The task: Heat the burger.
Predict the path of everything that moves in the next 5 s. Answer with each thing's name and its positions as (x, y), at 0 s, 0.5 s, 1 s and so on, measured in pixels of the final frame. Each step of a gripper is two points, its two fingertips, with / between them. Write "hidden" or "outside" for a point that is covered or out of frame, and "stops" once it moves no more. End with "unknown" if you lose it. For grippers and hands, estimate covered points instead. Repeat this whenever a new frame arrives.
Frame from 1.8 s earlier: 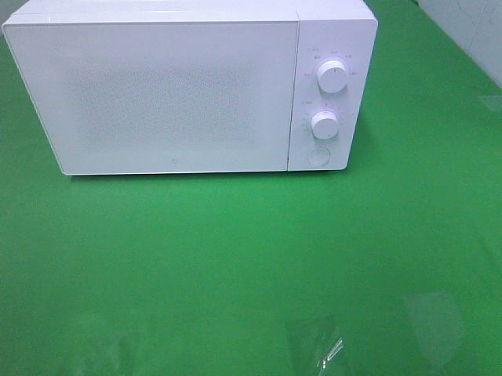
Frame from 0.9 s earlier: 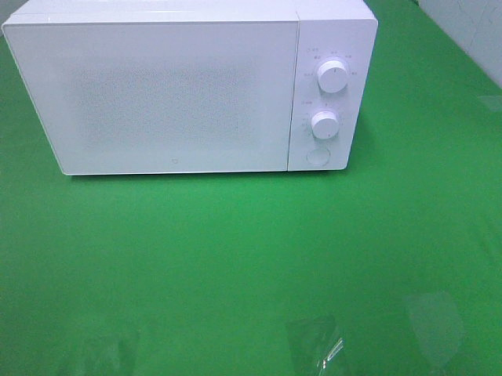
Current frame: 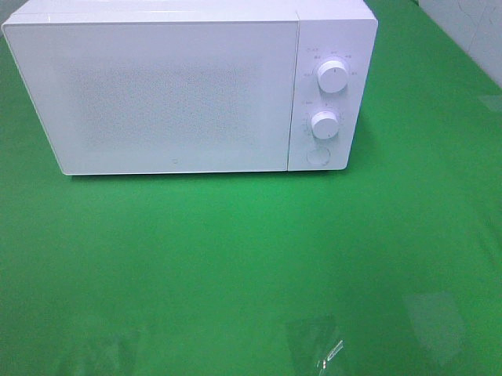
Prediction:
right gripper: outside (491, 34)/(487, 56) (413, 75)/(403, 105) (387, 102)/(380, 127) (361, 128)/(356, 150) (344, 148)/(342, 165) (343, 156)/(341, 169) (341, 165)/(341, 174) (330, 160)/(330, 167) (322, 154)/(322, 161) (317, 152)/(317, 159)

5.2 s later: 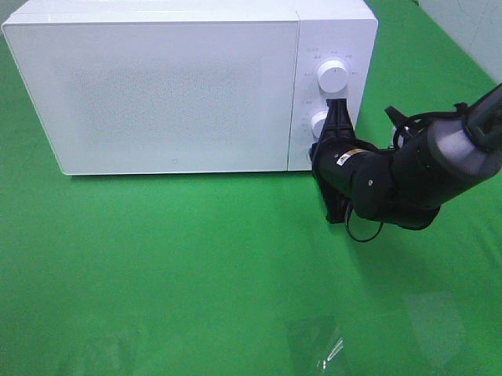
white microwave door: (157, 97) (157, 97) (157, 97) (157, 98) (141, 141) (98, 172) (89, 177) stops
right gripper: (315, 150)/(315, 157) (321, 153)/(321, 160) (319, 152)/(319, 159) (316, 150)/(316, 157) (315, 151)/(315, 158) (317, 150)/(317, 157) (318, 167)/(318, 174) (311, 185)/(309, 192) (308, 199)/(307, 209) (326, 191)/(323, 206) (343, 169)/(342, 194)

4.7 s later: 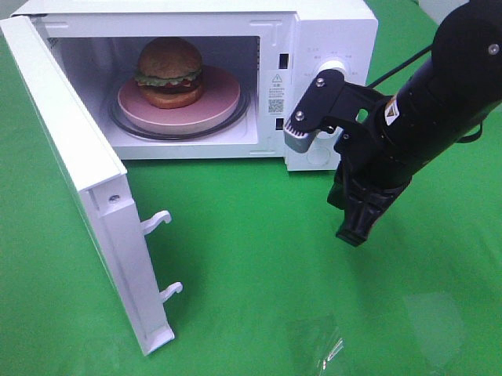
right gripper: (339, 182)/(332, 200) (345, 161)/(349, 190) (333, 157)/(344, 192) (294, 139)/(307, 175) (256, 129)/(271, 163) (231, 125)/(245, 161) (219, 123)/(231, 157) (207, 120)/(217, 153) (200, 121)/(209, 156) (197, 121)/(205, 160) (194, 120)/(198, 142)

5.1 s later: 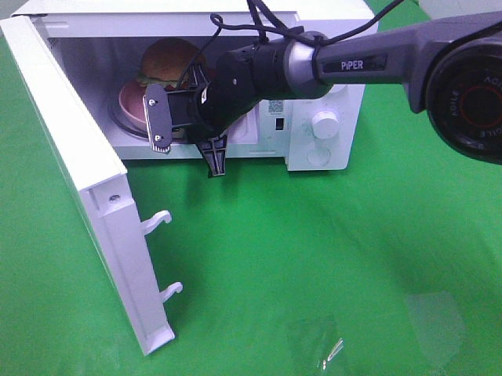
burger: (173, 74) (180, 74) (179, 81) (178, 88) (174, 95) (181, 107) (213, 120) (263, 133) (333, 145) (409, 142) (486, 136)
pink plate: (180, 100) (185, 102) (187, 109) (191, 117) (190, 124) (200, 137) (232, 153) (282, 172) (353, 193) (422, 189) (489, 175)
right gripper: (194, 120)/(196, 138) (196, 122)/(197, 132) (199, 129)/(201, 139) (211, 136)/(214, 145) (221, 143)/(224, 153) (239, 156)/(242, 165) (278, 171)/(281, 181) (337, 190)/(340, 200) (424, 212)/(426, 223) outside outside

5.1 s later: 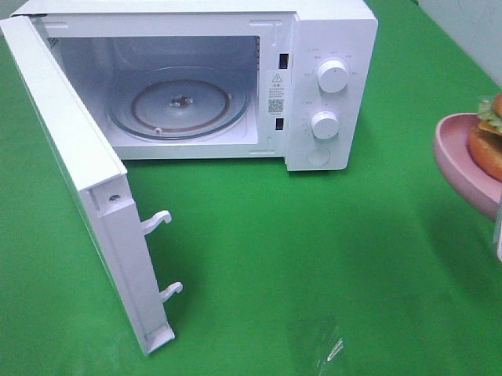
pink plate: (500, 172) hidden (500, 204) (500, 211) (500, 224) (500, 236) (500, 241) stops
right gripper: outside outside (500, 210)/(500, 221) (498, 216)/(496, 226) (490, 226)/(485, 235) (483, 236)/(475, 244) (470, 223)/(454, 233) (457, 196)/(429, 212) (480, 221)/(470, 238) outside outside

